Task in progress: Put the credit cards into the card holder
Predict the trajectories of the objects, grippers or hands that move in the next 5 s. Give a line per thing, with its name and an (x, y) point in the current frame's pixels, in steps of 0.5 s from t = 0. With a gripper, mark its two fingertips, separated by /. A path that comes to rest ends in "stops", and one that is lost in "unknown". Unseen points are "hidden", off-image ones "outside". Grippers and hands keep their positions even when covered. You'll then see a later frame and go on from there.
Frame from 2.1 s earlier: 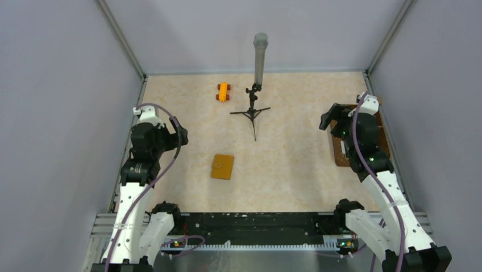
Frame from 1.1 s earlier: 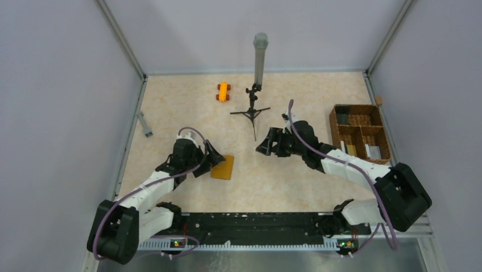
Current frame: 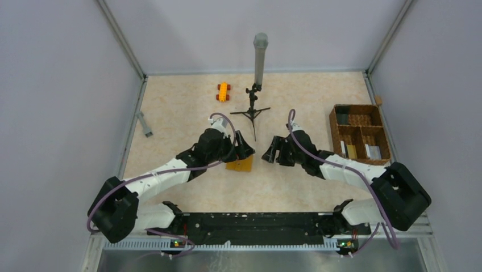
orange card holder with blue sleeves: (240, 162) (240, 162) (251, 164) stops
robot's left gripper: (237, 153)/(253, 150) (225, 162)/(243, 158) (242, 172)/(257, 168) (240, 163)/(256, 163) (235, 162)/(253, 163) (239, 165)/(256, 166) (236, 167)/(248, 167) (244, 168)/(244, 168) (240, 161)/(242, 161) (238, 169)/(246, 168) (241, 168)/(248, 167)
robot's right gripper: (263, 157)/(275, 159) (253, 159)/(262, 161) (251, 155)/(259, 157) (258, 156)/(268, 158) (262, 163)/(271, 166) (256, 159)/(264, 162) (255, 159)/(263, 161) (257, 159)/(265, 161) (264, 148)/(278, 149) (260, 165)/(269, 167) (260, 165)/(266, 167)

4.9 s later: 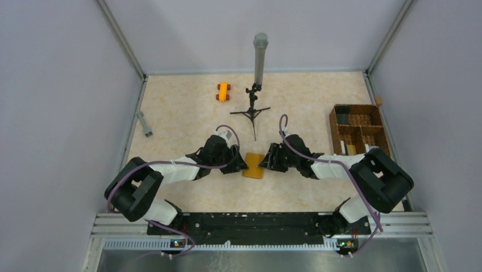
orange card holder with blue sleeves: (254, 165) (253, 161) (251, 156) (249, 149) (244, 150) (241, 152) (241, 159) stops
robot's left gripper: (240, 169)/(248, 167) (243, 167)/(250, 165) (235, 160)/(245, 157) (234, 154)/(246, 154) (244, 155)/(248, 156) (239, 154)/(239, 154) (240, 165)/(240, 165) stops
robot's right gripper: (260, 165)/(266, 167) (261, 166)/(262, 166) (260, 159)/(260, 159) (259, 148)/(259, 148) (258, 149)/(258, 149) (258, 149)/(265, 144) (248, 157)/(250, 151) (249, 166)/(249, 161) (246, 173)/(246, 170) stops

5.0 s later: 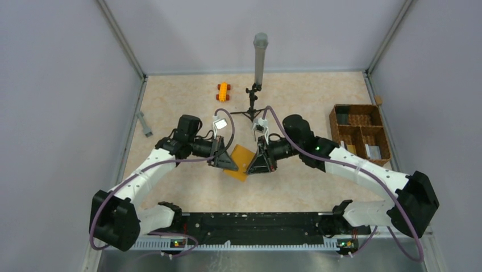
orange card holder with blue sleeves: (240, 162) (231, 160) (230, 159) (232, 162) (235, 165) (237, 167) (236, 167) (236, 167) (236, 165) stops
robot's left gripper: (237, 167)/(237, 167) (230, 165)/(230, 165) (230, 164)/(231, 164) (230, 165)/(230, 165) (219, 169)/(233, 167) (227, 169)/(242, 168) (228, 168)/(243, 167) (227, 166)/(243, 166) (227, 168)/(241, 168) (223, 166)/(240, 166) (223, 166)/(239, 166)
robot's right gripper: (246, 173)/(247, 172) (242, 155)/(251, 151) (233, 164)/(241, 163) (243, 163)/(243, 163) (251, 171)/(251, 171) (247, 166)/(247, 166) stops

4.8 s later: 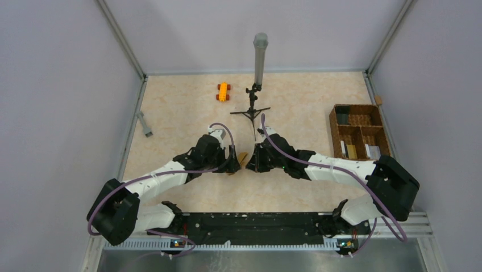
robot's left gripper: (223, 166)/(240, 166) (224, 165)/(240, 165) (225, 165)/(238, 165) (221, 163)/(231, 164) (216, 161)/(228, 161) (208, 164)/(224, 163) (217, 162)/(229, 163) (225, 161)/(229, 161) (226, 163)/(227, 163) stops
robot's right gripper: (247, 166)/(247, 166) (247, 166)/(247, 166) (247, 166)/(247, 166) (253, 167)/(253, 167) (260, 169)/(260, 169) (264, 170)/(264, 170) (262, 166)/(266, 166) (251, 157)/(254, 156) (243, 165)/(244, 165) (257, 150)/(267, 149) (318, 135)/(333, 140)

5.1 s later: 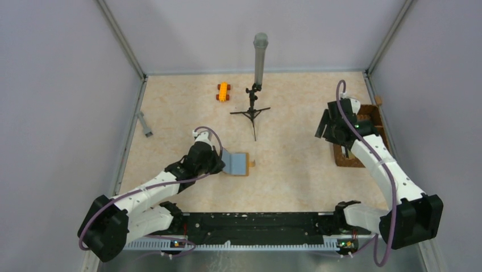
robot's right gripper: (322, 134)/(338, 140) (339, 139)/(356, 148) (333, 140)/(349, 147) (330, 140)/(344, 146) (331, 141)/(343, 146) (334, 142)/(342, 146) (336, 144)/(341, 146) (338, 145)/(341, 146) (340, 145)/(341, 145) stops

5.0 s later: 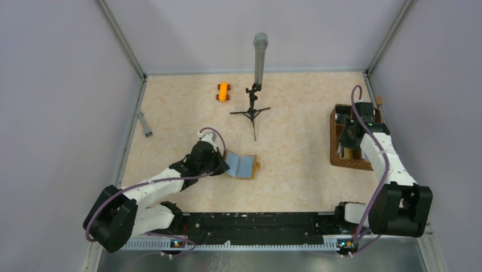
gold credit card: (347, 151) (346, 149) (345, 144) (344, 140) (349, 133) (328, 121) (289, 132) (261, 150) (253, 158) (246, 160) (247, 162)
robot's left gripper: (228, 167)/(229, 167) (229, 166)/(229, 166) (230, 167)/(230, 167) (230, 167)/(230, 167) (230, 167)/(231, 167) (231, 167)/(231, 167) (226, 166)/(233, 165) (223, 166)/(231, 165) (222, 163)/(231, 163) (221, 158)/(230, 158) (236, 155)/(242, 155)
robot's right gripper: (343, 145)/(343, 145) (343, 143)/(343, 143) (345, 136)/(345, 136) (344, 135)/(344, 135) (355, 125)/(355, 125) (344, 111)/(344, 111) (290, 128)/(290, 128) (262, 146)/(262, 146) (254, 151)/(254, 151) (249, 153)/(249, 153) (249, 154)/(249, 154)

